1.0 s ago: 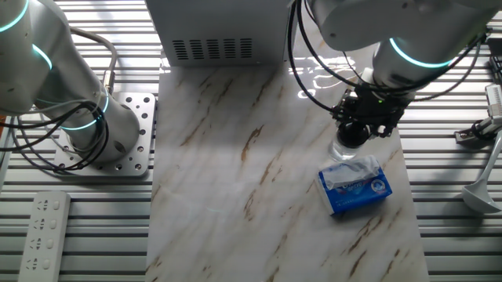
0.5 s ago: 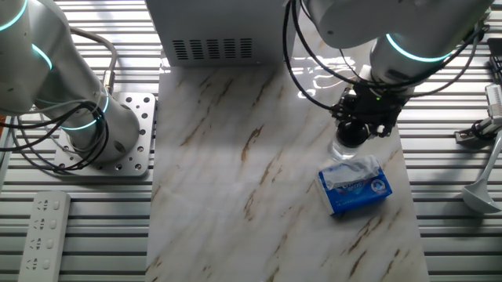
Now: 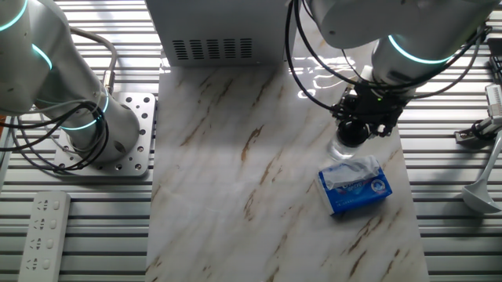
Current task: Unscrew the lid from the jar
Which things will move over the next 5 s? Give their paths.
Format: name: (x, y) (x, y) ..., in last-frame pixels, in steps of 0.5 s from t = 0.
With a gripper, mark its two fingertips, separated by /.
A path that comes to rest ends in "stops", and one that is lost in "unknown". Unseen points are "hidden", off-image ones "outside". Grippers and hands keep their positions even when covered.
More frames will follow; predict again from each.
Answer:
gripper: (341, 125)/(367, 136) (342, 123)/(368, 134) (343, 121)/(368, 134) (344, 117)/(368, 133) (346, 114)/(368, 132) stops

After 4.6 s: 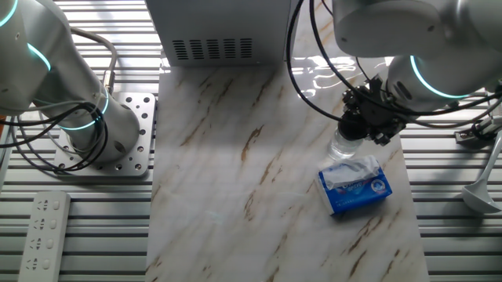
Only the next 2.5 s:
black round jar lid: (354, 125) (354, 125) (354, 125) (352, 128) (349, 134) (346, 139)

